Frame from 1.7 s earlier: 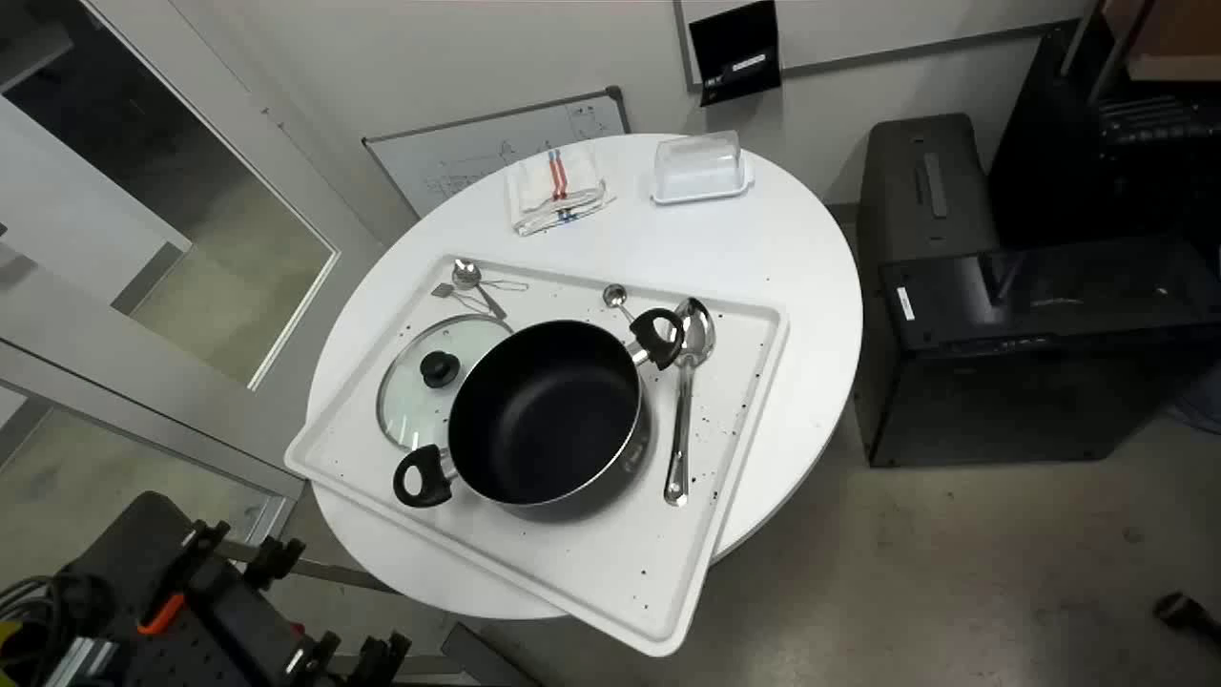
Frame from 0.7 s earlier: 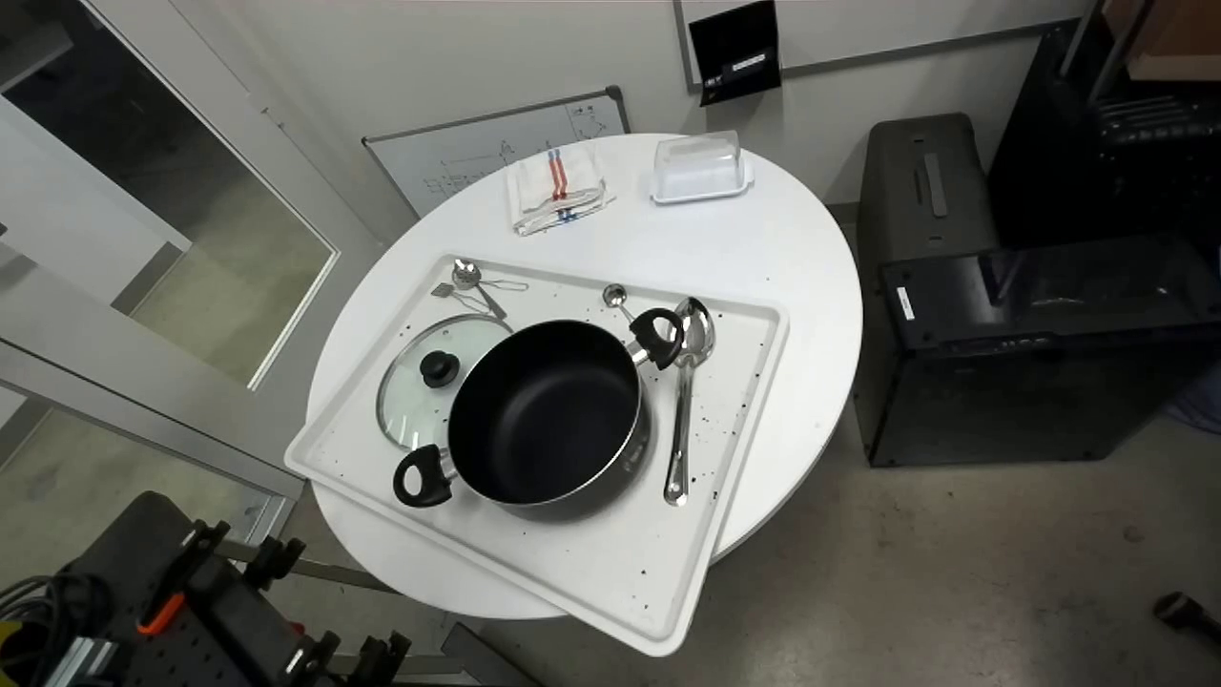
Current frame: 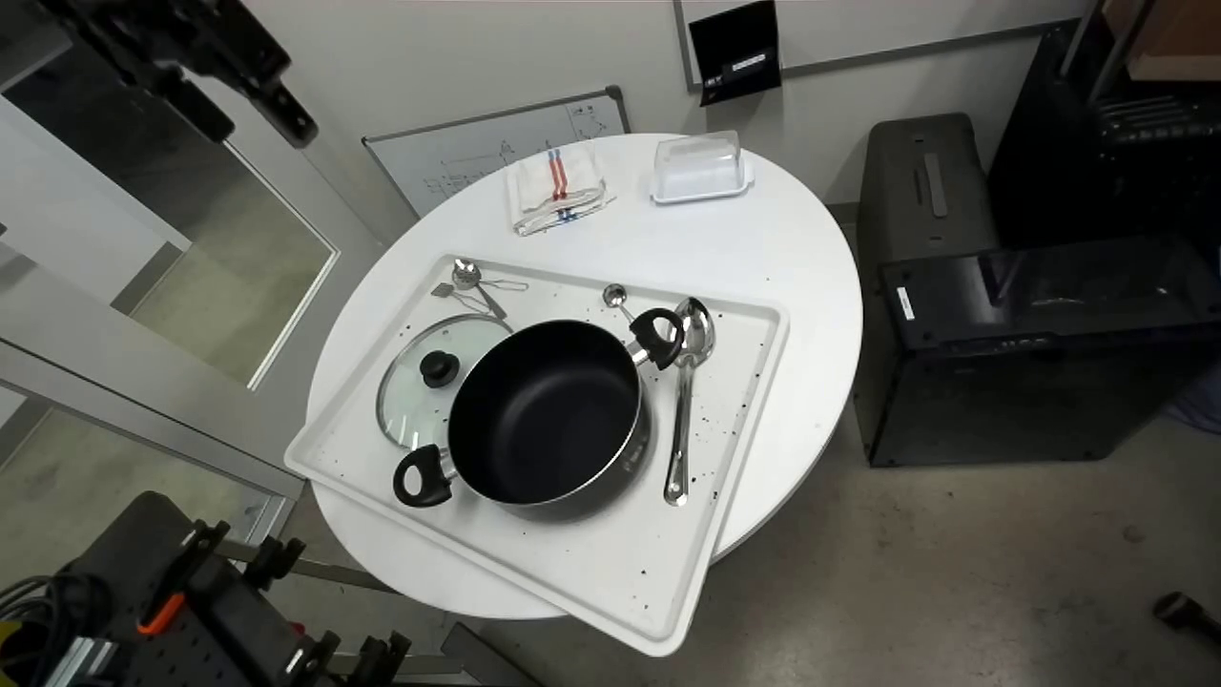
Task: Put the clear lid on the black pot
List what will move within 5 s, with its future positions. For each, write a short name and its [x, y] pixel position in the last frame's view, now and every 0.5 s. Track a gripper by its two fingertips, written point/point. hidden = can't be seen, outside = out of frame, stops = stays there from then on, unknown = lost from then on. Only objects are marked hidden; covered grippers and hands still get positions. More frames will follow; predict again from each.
gripper: [313, 142]/[237, 139] [368, 234]/[305, 240] [408, 294]/[353, 302] [426, 327]/[375, 336] [437, 355]/[389, 365] [452, 360]/[405, 369] [459, 359]/[413, 368] [459, 364]/[413, 373] [453, 368]/[427, 373] [452, 366]/[428, 371] [443, 365]/[418, 371]

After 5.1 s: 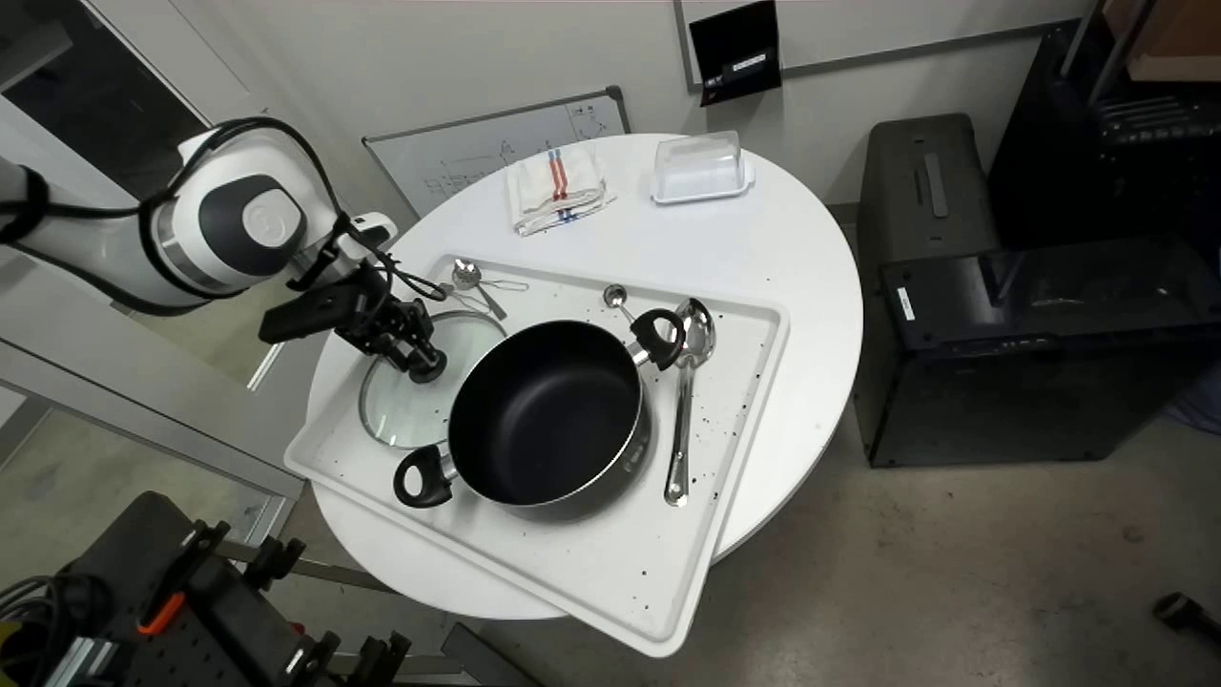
clear glass lid with black knob: [435, 380] [407, 370] [388, 359] [384, 347] [418, 348] [452, 349] [481, 353] [495, 357] [514, 374] [524, 387] [531, 396]
gripper: [436, 363]/[411, 369] [407, 352]/[381, 359] [386, 340]/[359, 348] [378, 326]/[351, 335] [407, 321]/[380, 326] [448, 323]/[421, 325] [472, 337]/[447, 332] [484, 343]/[462, 331] [503, 361]/[484, 346] [515, 379]/[497, 360] [520, 386]/[504, 365]

